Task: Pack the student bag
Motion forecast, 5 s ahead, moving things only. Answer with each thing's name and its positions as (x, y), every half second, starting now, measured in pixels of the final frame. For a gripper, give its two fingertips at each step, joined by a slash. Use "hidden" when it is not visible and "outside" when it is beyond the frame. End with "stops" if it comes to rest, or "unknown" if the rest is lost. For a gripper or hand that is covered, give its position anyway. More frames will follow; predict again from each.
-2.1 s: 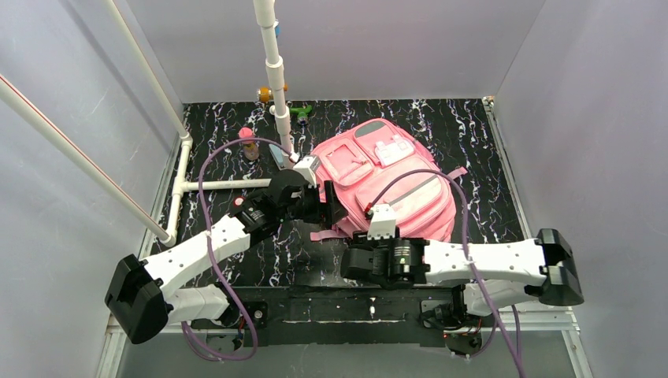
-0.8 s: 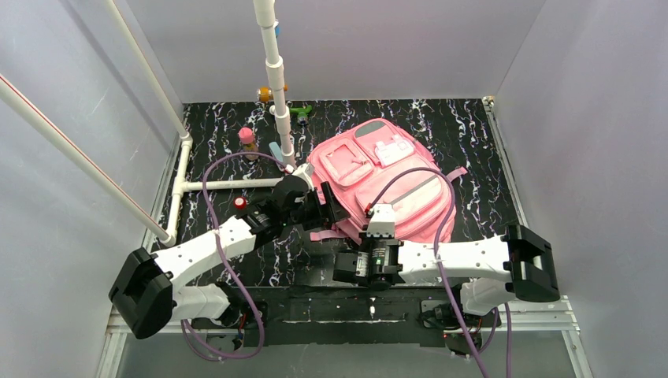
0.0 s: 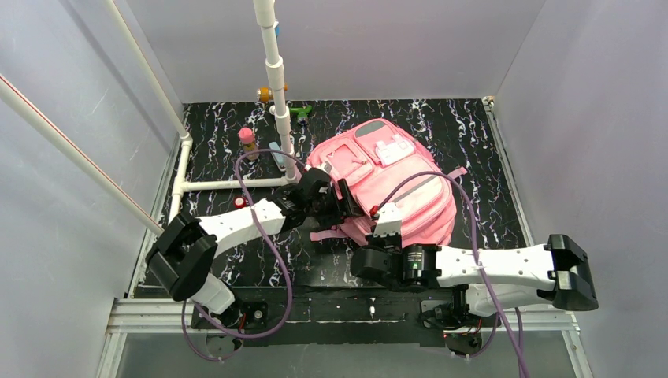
pink backpack: (383, 182) (387, 188) (387, 194) (384, 196) (382, 196) (386, 192) (383, 191) (380, 196) (368, 204) (351, 216) (335, 228)
robot's left gripper: (345, 220)/(362, 213) (346, 201)/(349, 201) (330, 190)/(333, 190) (345, 204)/(355, 215) (371, 219)/(375, 245) (380, 219)/(381, 222) (372, 222)/(372, 225) (367, 226)/(368, 229) (350, 224)/(350, 228) (327, 236)/(328, 240) (317, 243)/(318, 246)
robot's right gripper: (377, 239)/(377, 239) (389, 242)/(389, 242) (413, 239)/(413, 239) (409, 235)/(409, 235) (401, 236)/(401, 236) (409, 231)/(409, 231) (392, 240)/(403, 237) (385, 234)/(389, 233) (395, 231)/(395, 231) (401, 233)/(401, 233) (394, 236)/(394, 236)

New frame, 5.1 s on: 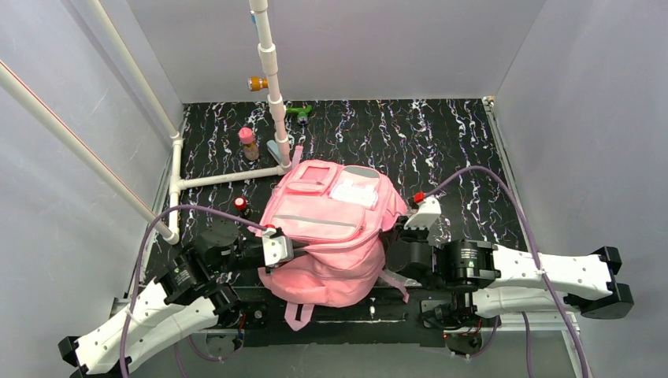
pink backpack: (330, 232) (328, 237) (352, 229) (377, 214) (373, 210) (368, 208) stops
robot's left gripper: (309, 246)/(310, 250) (303, 249)/(304, 253) (349, 258)/(348, 261) (362, 239)/(362, 243) (348, 233)/(348, 236) stops
robot's right gripper: (386, 232)/(386, 232) (382, 211)/(394, 211) (423, 199)/(454, 201) (402, 210)/(431, 210) (389, 205)/(410, 201) (388, 210)/(407, 204) (383, 221)/(401, 213) (384, 223)/(398, 215) (389, 232)/(397, 227) (392, 236)/(396, 233) (396, 234)/(396, 234)

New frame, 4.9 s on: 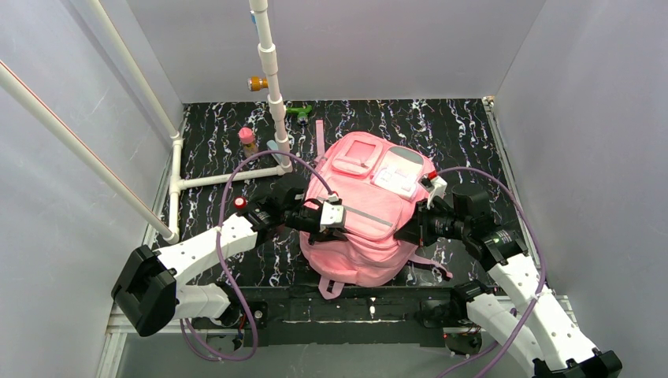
pink backpack: (367, 209) (373, 201) (376, 196) (376, 196) (375, 196) (375, 195) (376, 194) (377, 193) (377, 193) (377, 193) (391, 201)
robot's left gripper: (349, 235)/(348, 239) (365, 232)/(365, 235) (375, 225)/(376, 228) (376, 226)/(377, 228) (377, 223)/(379, 226) (386, 220)/(388, 222) (335, 189)/(356, 207) (312, 212)/(333, 210) (327, 217)/(334, 215) (331, 216)/(332, 215) (343, 214)/(344, 214)
robot's right gripper: (395, 234)/(395, 234) (401, 231)/(401, 231) (410, 224)/(410, 224) (404, 222)/(411, 222) (412, 222)/(412, 222) (413, 218)/(413, 218) (412, 222)/(415, 223) (410, 222)/(419, 223) (417, 227)/(417, 227) (401, 229)/(401, 229) (361, 243)/(361, 243)

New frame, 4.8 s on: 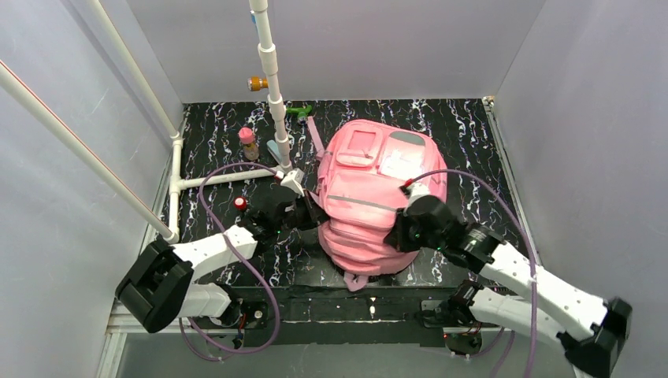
pink backpack: (381, 196) (402, 206) (400, 206) (398, 205) (390, 190) (397, 190) (402, 195) (399, 194) (399, 193) (401, 188) (389, 182)
robot's left gripper: (330, 216)/(332, 215) (340, 215)/(341, 215) (330, 209)/(331, 209) (331, 209)/(332, 209) (332, 208)/(333, 208) (335, 194)/(336, 193) (347, 203)/(348, 203) (347, 204)/(348, 204) (338, 202)/(346, 202) (355, 206)/(358, 206) (348, 203)/(349, 202)
robot's right gripper: (385, 241)/(385, 241) (366, 237)/(366, 237) (402, 242)/(412, 242) (400, 246)/(415, 248) (401, 247)/(401, 247) (406, 216)/(406, 216) (365, 224)/(365, 224) (349, 210)/(349, 210) (341, 193)/(341, 193) (343, 185)/(343, 185) (332, 178)/(332, 178)

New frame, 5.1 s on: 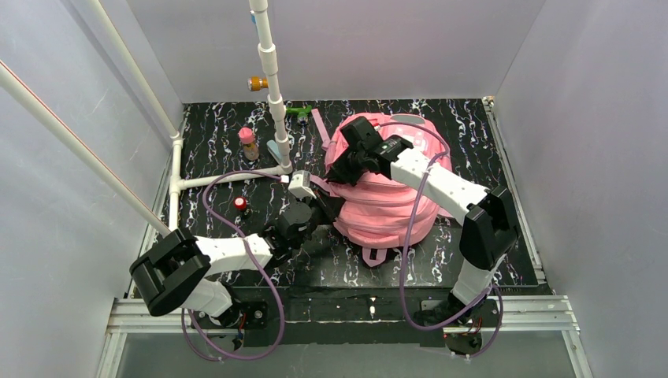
small black item with red cap: (241, 206) (241, 206) hidden hidden hidden (241, 206) (241, 206) (269, 192) (330, 185) (356, 206) (369, 206)
robot's left gripper: (343, 200)/(345, 200) (350, 221)/(361, 226) (317, 181)/(333, 186) (312, 196)/(331, 195) (243, 192)/(272, 185) (223, 208)/(249, 197) (231, 208)/(246, 203) (257, 191)/(268, 188) (332, 182)/(336, 183) (356, 199)/(359, 200) (359, 194)/(369, 197)
robot's right gripper: (329, 176)/(329, 176) (344, 159)/(360, 167) (383, 193)/(403, 197) (388, 196)/(415, 194) (392, 188)/(420, 183) (389, 191)/(416, 185) (387, 195)/(413, 190) (379, 202)/(402, 193) (355, 214)/(365, 198) (353, 220)/(360, 206) (368, 212)/(376, 207)

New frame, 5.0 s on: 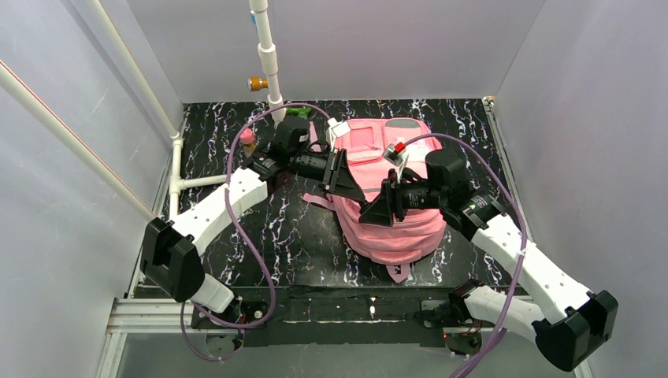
pink backpack: (387, 191) (387, 191) (388, 188) (388, 186) (387, 186) (386, 181) stops
small black item with red cap: (365, 207) (419, 192) (446, 189) (445, 192) (443, 194) (437, 198) (419, 210) (416, 209) (409, 208) stops
robot's left gripper: (362, 198)/(365, 198) (373, 199)/(382, 232) (382, 193)/(389, 220) (383, 182)/(394, 213) (385, 181)/(396, 210) (381, 178)/(390, 191) (381, 177)/(388, 187) (376, 172)/(388, 183) (371, 170)/(387, 183) (370, 167)/(388, 181) (383, 178)/(388, 184)
robot's right gripper: (360, 216)/(364, 209) (417, 202)/(431, 200) (441, 208)/(457, 208) (436, 211)/(451, 211) (435, 212)/(451, 212) (426, 218)/(440, 218) (409, 226)/(422, 227) (405, 225)/(418, 227) (399, 219)/(411, 221) (397, 226)/(408, 229) (397, 225)/(409, 228)

